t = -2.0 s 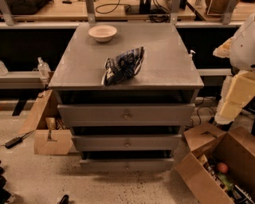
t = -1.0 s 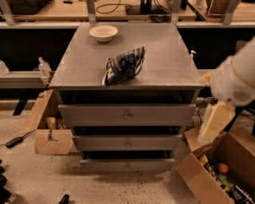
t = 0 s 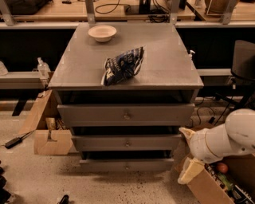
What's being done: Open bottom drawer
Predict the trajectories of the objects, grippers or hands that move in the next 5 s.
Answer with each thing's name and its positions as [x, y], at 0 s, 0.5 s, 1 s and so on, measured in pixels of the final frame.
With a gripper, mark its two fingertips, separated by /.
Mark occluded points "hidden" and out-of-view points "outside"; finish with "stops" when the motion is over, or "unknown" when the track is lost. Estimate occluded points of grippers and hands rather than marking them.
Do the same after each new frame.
white gripper with yellow fingers: [180, 129]/[181, 182] [183, 124]/[179, 172] [182, 126]/[176, 172] [182, 135]/[175, 179] [182, 145]/[175, 186] [182, 152]/[174, 191] [182, 153]/[175, 192] [175, 154]/[169, 191] [168, 152]/[165, 187] [164, 151]/[163, 185] [158, 151]/[159, 184]

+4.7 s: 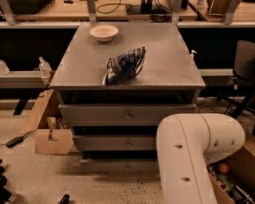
white gripper with yellow fingers: [163, 151]/[163, 185] [156, 151]/[157, 183] [151, 152]/[152, 183] [147, 153]/[149, 182] [145, 155]/[147, 183] [146, 157]/[148, 184] [146, 158]/[149, 185] [147, 159]/[149, 186] stops

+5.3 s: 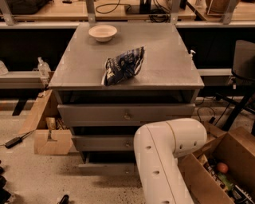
white gripper with yellow fingers: [147, 162]/[150, 188] [147, 162]/[150, 188] [147, 162]/[150, 188] [147, 162]/[150, 188] [147, 162]/[150, 188] [147, 162]/[150, 188] [147, 162]/[150, 188] [147, 161]/[150, 187] [147, 161]/[149, 187] [146, 161]/[148, 187] [142, 162]/[145, 189]

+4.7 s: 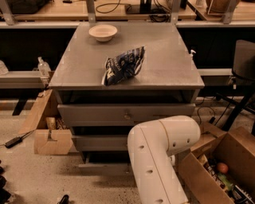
white gripper with yellow fingers: [145, 161]/[147, 188] [141, 163]/[143, 189] [139, 165]/[141, 191] [140, 166]/[142, 192] [140, 168]/[142, 194] [140, 170]/[142, 195] stops

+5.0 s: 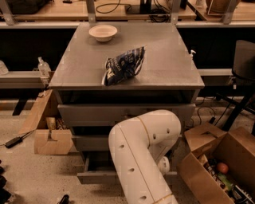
white gripper with yellow fingers: [140, 171]/[142, 196] [140, 171]/[142, 196] [140, 171]/[142, 196] [140, 171]/[142, 196] [139, 173]/[141, 197] [138, 175]/[140, 199] [138, 177]/[141, 200] [139, 179]/[141, 201] stops

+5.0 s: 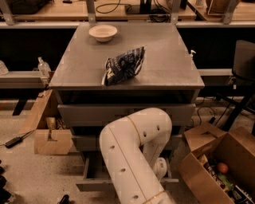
white gripper with yellow fingers: [139, 179]/[141, 201] [139, 179]/[141, 201] [139, 179]/[141, 201] [140, 176]/[142, 198] [142, 170]/[144, 194] [141, 169]/[144, 193] [142, 166]/[145, 191] [144, 161]/[147, 188] [144, 159]/[148, 186] [143, 161]/[147, 188] [142, 163]/[146, 190]

